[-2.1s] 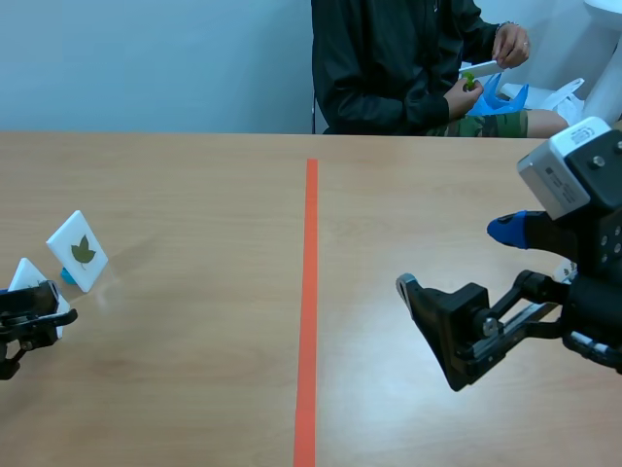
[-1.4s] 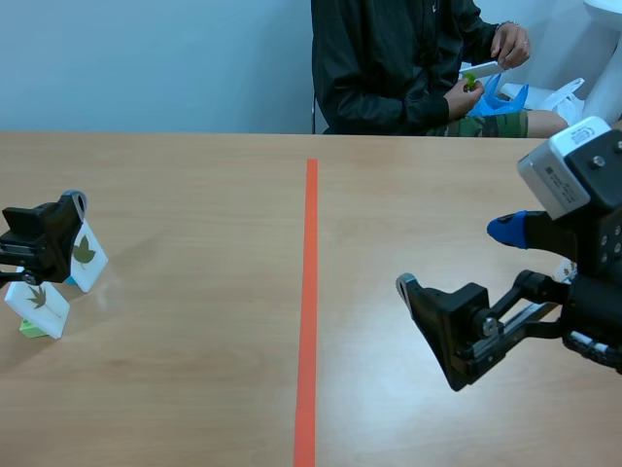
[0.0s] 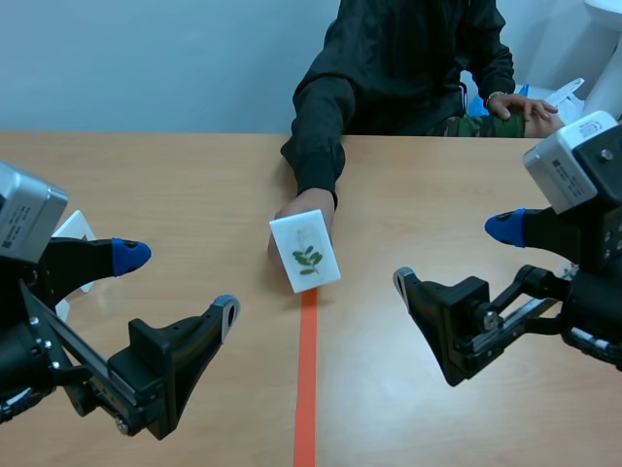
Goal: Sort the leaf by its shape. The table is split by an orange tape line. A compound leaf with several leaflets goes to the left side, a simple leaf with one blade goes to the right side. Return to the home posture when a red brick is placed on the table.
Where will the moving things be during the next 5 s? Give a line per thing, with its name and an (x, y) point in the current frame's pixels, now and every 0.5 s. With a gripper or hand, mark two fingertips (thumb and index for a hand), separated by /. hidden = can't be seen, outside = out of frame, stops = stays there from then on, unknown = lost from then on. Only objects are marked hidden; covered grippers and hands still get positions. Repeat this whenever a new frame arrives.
white card with oval-leaflet sprig on green brick: (305, 251) (305, 320) (305, 320) (305, 320) (305, 320) (305, 320) (304, 321) (320, 309) (361, 280) (419, 255) (523, 266)
hand on the left: (319, 236)/(284, 252) (330, 306)/(272, 306) (429, 139)/(422, 167) (495, 71)/(505, 88) (497, 78)/(505, 91) stops
hand on the right: (508, 117)/(529, 119) (511, 122)/(532, 128) (502, 119)/(523, 128) (496, 82)/(502, 93) (499, 88)/(499, 104) (503, 89)/(497, 107) (504, 89)/(498, 105) (504, 89)/(499, 105) (504, 89)/(499, 105) (513, 90)/(513, 106) outside
robot's right gripper: (402, 280)/(485, 233) (402, 280)/(485, 233) (402, 280)/(485, 233) (368, 300)/(431, 248) (311, 343)/(364, 285) (270, 351)/(324, 293) (269, 358)/(306, 314) (284, 344)/(298, 327) (303, 314)/(306, 311) (403, 261)/(407, 259) (528, 282)/(533, 281)

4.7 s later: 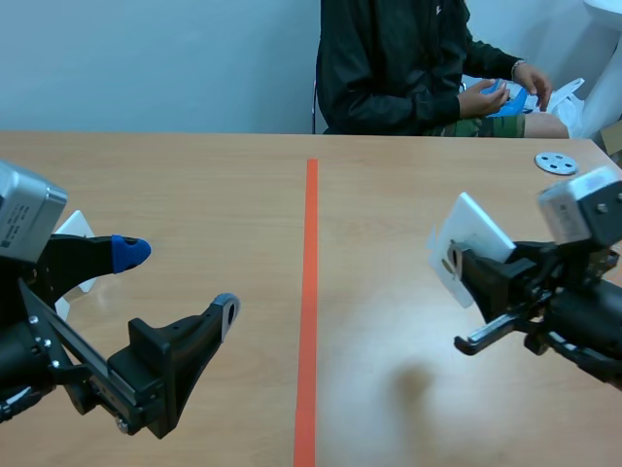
white card with oval-leaflet sprig on green brick: (468, 250) (559, 276) (583, 294) (595, 303) (591, 308) (590, 309) (590, 309) hidden hidden hidden hidden
tall white card with grass spike on blue brick: hidden hidden hidden hidden hidden hidden (489, 72) (479, 50) (469, 28) (419, 84) (337, 230)
hand on the left: (493, 82)/(505, 86) (498, 84)/(509, 90) (499, 85)/(508, 91) (499, 85)/(508, 91) (499, 85)/(508, 91) (499, 85)/(508, 91) (494, 83)/(504, 88) (475, 70)/(490, 71) (457, 57)/(475, 55) (412, 114)/(420, 124) (353, 249)/(323, 258)
hand on the right: (533, 93)/(541, 109) outside outside outside outside outside (486, 74)/(495, 68) (496, 88)/(501, 92) (505, 101)/(507, 116) (508, 115)/(512, 128) (512, 123)/(516, 134)
robot's right gripper: (450, 255)/(454, 253) (566, 275)/(571, 274) (569, 289)/(573, 290) (584, 299)/(590, 299) (576, 302)/(597, 304) (565, 271)/outside (559, 238)/outside (440, 255)/(517, 224) (386, 285)/(454, 245) (387, 305)/(466, 258) (392, 290)/(476, 252)

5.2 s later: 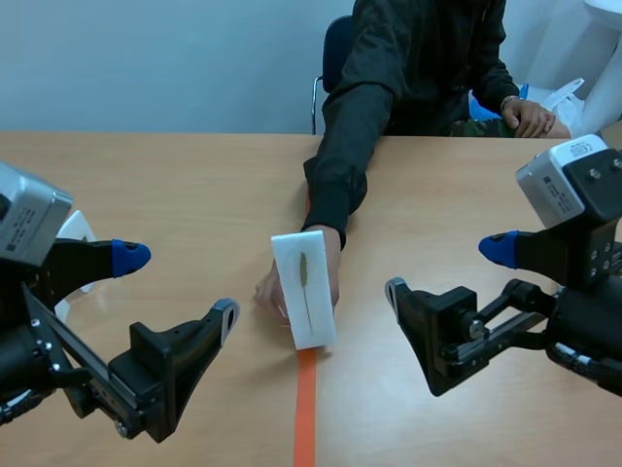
tall white card with grass spike on blue brick: (304, 290) (310, 303) (311, 306) (311, 306) (311, 306) (311, 306) (307, 301) (297, 288) (173, 296) (75, 309) (46, 320)
plastic drink bottle with blue label: hidden hidden hidden hidden hidden hidden (555, 34) (511, 12) (508, 9) (518, 10) (524, 12)
hand on the left: (328, 306)/(283, 313) (328, 270)/(277, 299) (379, 210)/(345, 236) (444, 144)/(431, 160) (483, 104)/(482, 115) stops
hand on the right: (514, 125)/(517, 136) (514, 125)/(516, 136) (516, 121)/(522, 128) (518, 115)/(530, 118) (529, 94)/(545, 92) (551, 51)/(571, 42) (564, 25)/(586, 12) outside outside outside outside
robot's left gripper: (143, 256)/(222, 299) (146, 262)/(224, 306) (155, 280)/(226, 330) (223, 286)/(279, 343) (270, 292)/(319, 349) (302, 287)/(344, 340) (314, 311)/(320, 318) (322, 300)/(322, 301) (177, 321)/(178, 321) (78, 284)/(79, 284) (52, 323)/(53, 323)
robot's right gripper: (393, 292)/(477, 253) (393, 292)/(477, 253) (394, 292)/(478, 253) (396, 295)/(480, 254) (396, 293)/(481, 251) (396, 293)/(481, 251) (396, 293)/(481, 251) (396, 287)/(481, 245) stops

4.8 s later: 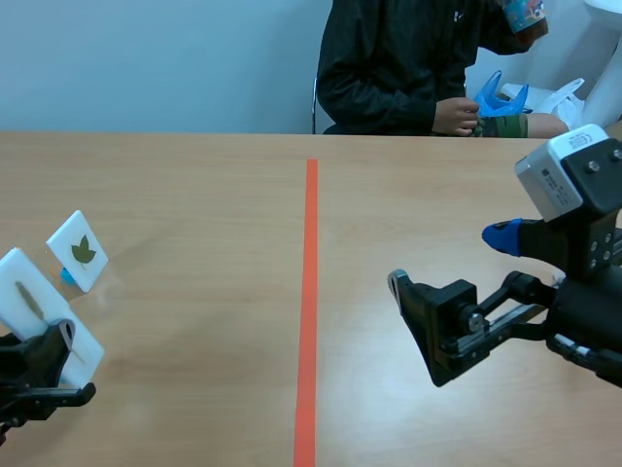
white card with fern leaf on red brick: hidden hidden hidden hidden hidden (479, 39) (449, 51) (412, 99) (331, 260) (314, 298) (314, 298)
hand on the left: (479, 105)/(479, 116) (480, 105)/(480, 116) (481, 106)/(480, 116) (482, 106)/(481, 116) (481, 73)/(492, 84) (465, 55)/(478, 63) (434, 70)/(452, 79) (411, 119)/(414, 135) (340, 255)/(303, 284) (354, 253)/(283, 282) (476, 92)/(482, 108)
hand on the right: outside outside outside outside outside (508, 30)/(513, 29) (537, 54)/(542, 74) (559, 121)/(573, 127) outside outside outside
robot's left gripper: (55, 324)/(56, 324) (50, 319)/(51, 319) (44, 321)/(50, 320) (24, 327)/(70, 317) outside/(22, 263) (29, 184)/(110, 219) (150, 258)/(221, 302) (149, 259)/(227, 288) stops
robot's right gripper: (396, 283)/(480, 241) (396, 283)/(480, 241) (396, 283)/(480, 241) (395, 283)/(480, 241) (396, 283)/(480, 241) (395, 282)/(480, 240) (395, 281)/(480, 239) (395, 281)/(480, 239) (396, 281)/(481, 239) (396, 281)/(482, 239) (389, 282)/(464, 245)

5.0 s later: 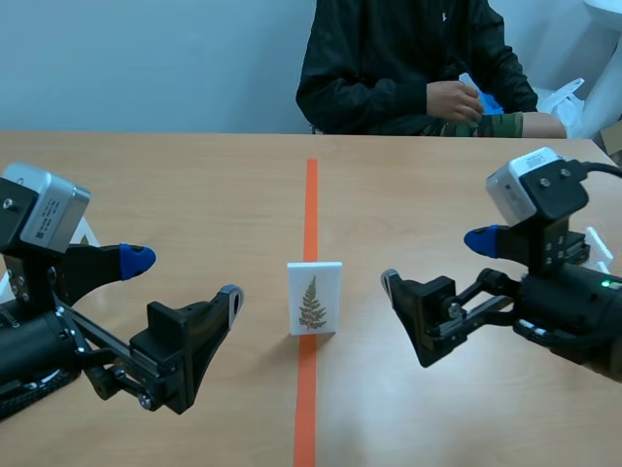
white card with fern leaf on red brick: (314, 298) (314, 298) (314, 298) (314, 298) (310, 301) (359, 281) (421, 255) (516, 269) (552, 289) (545, 305) (538, 319)
red and green toy brick stack: hidden hidden hidden hidden (502, 71) (494, 76) (482, 83) (478, 87) (483, 82) (493, 72) (502, 65)
hand on the left: (476, 92)/(482, 108) (485, 98)/(492, 108) (487, 96)/(493, 106) (488, 96)/(494, 107) (486, 94)/(492, 105) (481, 92)/(489, 105) (475, 90)/(486, 106) (473, 91)/(485, 106) (474, 90)/(485, 103) (478, 88)/(485, 99) (481, 86)/(487, 95)
hand on the right: outside (511, 82)/(518, 94) outside outside (499, 60)/(513, 68) (488, 66)/(504, 75) (476, 73)/(493, 84) (471, 76)/(488, 89) (476, 71)/(491, 85) (486, 60)/(499, 76) (495, 51)/(506, 67)
robot's right gripper: (389, 282)/(464, 245) (332, 330)/(386, 274) (284, 333)/(337, 278) (292, 326)/(318, 297) (299, 328)/(315, 311) (317, 312)/(320, 309) (403, 267)/(407, 264) (517, 296)/(522, 295) (537, 312)/(542, 311) (532, 328)/(537, 328) (515, 327)/(556, 327)

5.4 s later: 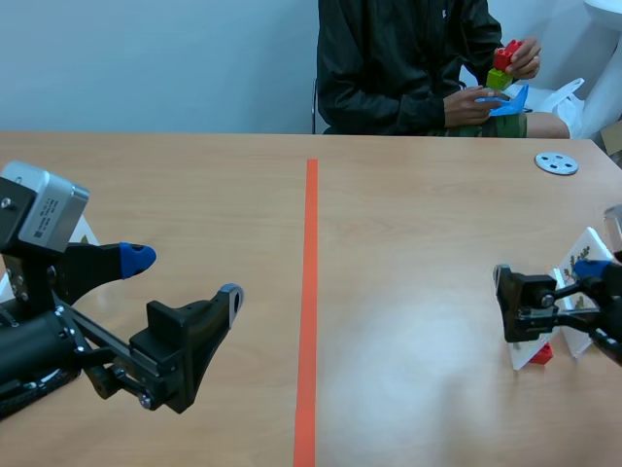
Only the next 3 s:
red and green toy brick stack: (502, 66) (493, 81) (486, 86) (417, 95) (370, 168) (329, 256) (304, 309)
hand on the left: (483, 89)/(498, 93) (478, 89)/(495, 91) (478, 92)/(496, 97) (404, 101)/(411, 118) (368, 163)/(349, 187) (341, 239)/(294, 270) (326, 285)/(260, 319)
hand on the right: (501, 51)/(511, 63) (479, 75)/(501, 82) (470, 73)/(495, 85) (512, 104)/(528, 109) (523, 112)/(537, 115) (527, 115)/(540, 117) (530, 117)/(542, 119)
robot's right gripper: (499, 271)/(573, 266) (464, 202)/(549, 184) (406, 222)/(481, 196) (374, 269)/(456, 239) (360, 279)/(452, 249) stops

